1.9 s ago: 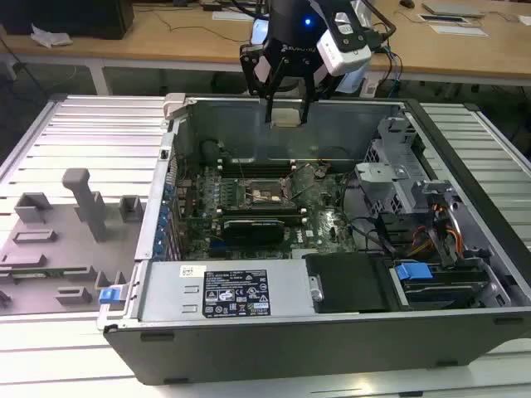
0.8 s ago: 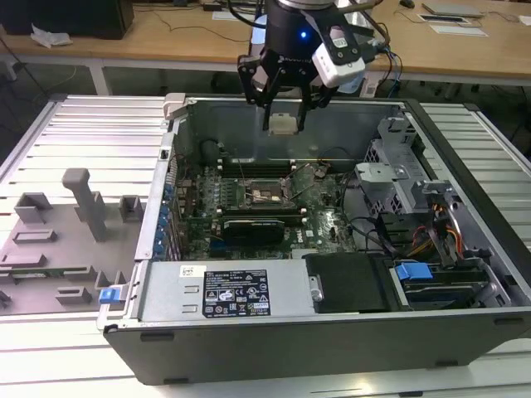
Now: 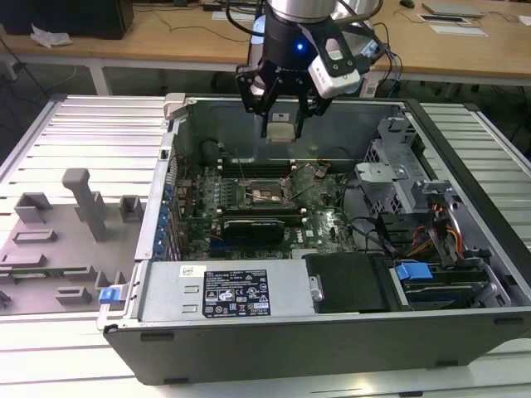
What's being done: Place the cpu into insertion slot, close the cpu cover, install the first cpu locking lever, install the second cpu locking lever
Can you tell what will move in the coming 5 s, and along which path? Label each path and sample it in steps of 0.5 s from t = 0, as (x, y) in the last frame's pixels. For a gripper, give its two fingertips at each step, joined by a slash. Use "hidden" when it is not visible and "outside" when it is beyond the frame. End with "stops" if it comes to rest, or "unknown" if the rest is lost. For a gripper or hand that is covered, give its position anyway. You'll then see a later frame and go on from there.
silver square CPU: (280, 133) (279, 140) (278, 147) (277, 153) (277, 156) (276, 159) (276, 164) (276, 166) stops
gripper: (294, 135)/(266, 134) (293, 143)/(265, 142) (291, 149)/(264, 148) (291, 155)/(264, 154) (290, 157)/(263, 156) (290, 161)/(263, 160) (289, 165)/(263, 164) (290, 168)/(263, 165) (290, 171)/(265, 166) (291, 173)/(266, 166) (292, 175)/(268, 166)

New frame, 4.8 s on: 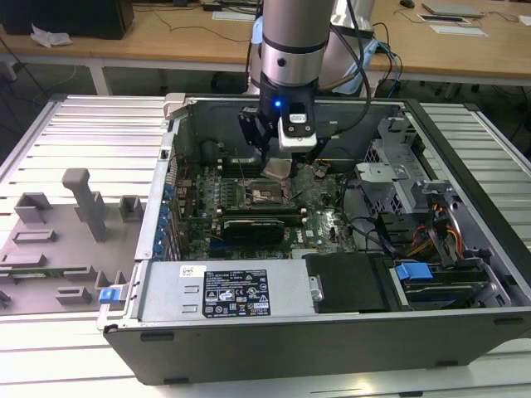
gripper: (291, 174)/(267, 166) (292, 176)/(269, 166) (292, 178)/(271, 166) (292, 179)/(272, 166) (292, 181)/(274, 166) (291, 183)/(276, 167) (290, 184)/(278, 168) (290, 186)/(280, 168) (289, 188)/(281, 170) (286, 186)/(280, 168) (283, 188)/(278, 170)

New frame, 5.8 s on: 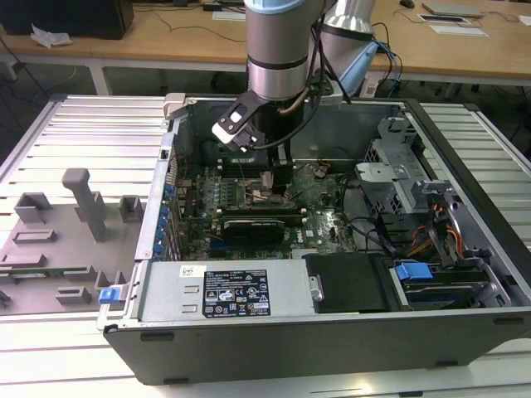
silver square CPU: (274, 181) (272, 183) (270, 185) (268, 188) stops
gripper: (278, 191)/(275, 173) (275, 193)/(272, 175) (271, 196)/(268, 179) (270, 199)/(268, 181) (270, 197)/(268, 180) (269, 198)/(267, 181) stops

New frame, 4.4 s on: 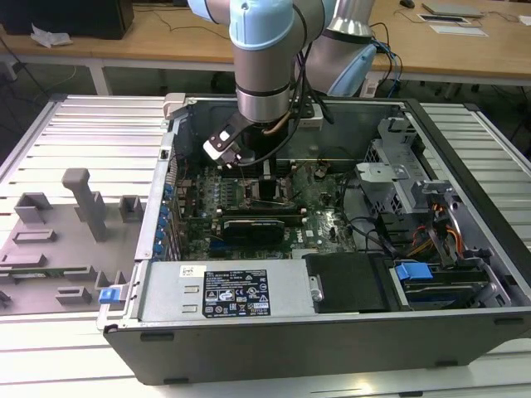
gripper: (267, 201)/(266, 184) (267, 201)/(266, 184) (268, 201)/(266, 184) (268, 202)/(266, 182) (268, 200)/(266, 181) (268, 199)/(267, 179) (268, 199)/(267, 179) (268, 196)/(267, 184) (268, 191)/(267, 188) stops

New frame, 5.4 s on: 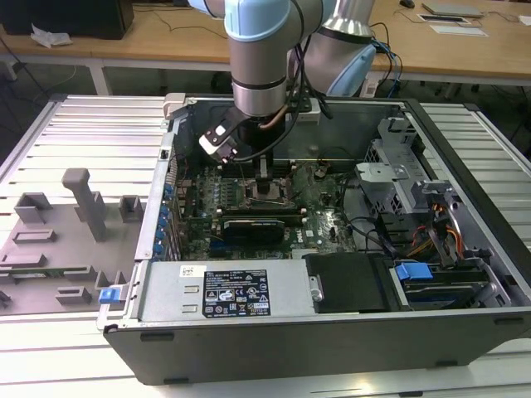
gripper: (265, 190)/(265, 190) (263, 191)/(263, 191) (264, 191)/(264, 191) (265, 186)/(265, 186) (265, 176)/(265, 176) (266, 168)/(266, 168) (270, 168)/(270, 168) stops

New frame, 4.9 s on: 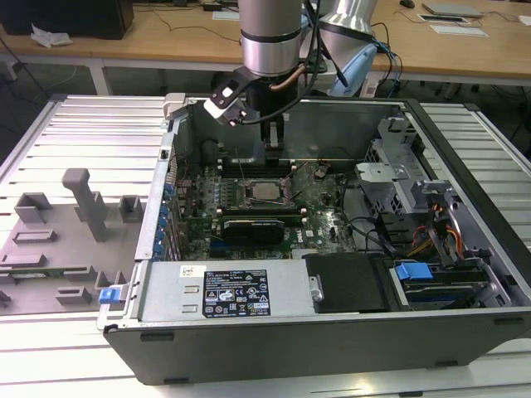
metal CPU socket cover: (300, 181) (300, 181) (300, 181) (300, 181) (300, 181) (300, 181) (299, 180) (296, 180) (294, 179) (292, 178) (290, 177)
gripper: (271, 166)/(271, 166) (282, 166)/(282, 166) (295, 166)/(295, 166) (318, 167)/(318, 167) (323, 169)/(323, 169) (321, 174)/(321, 173) (321, 176)/(321, 175) (318, 176)/(317, 175) (310, 175)/(310, 175) (309, 175)/(308, 175) (301, 173)/(301, 173)

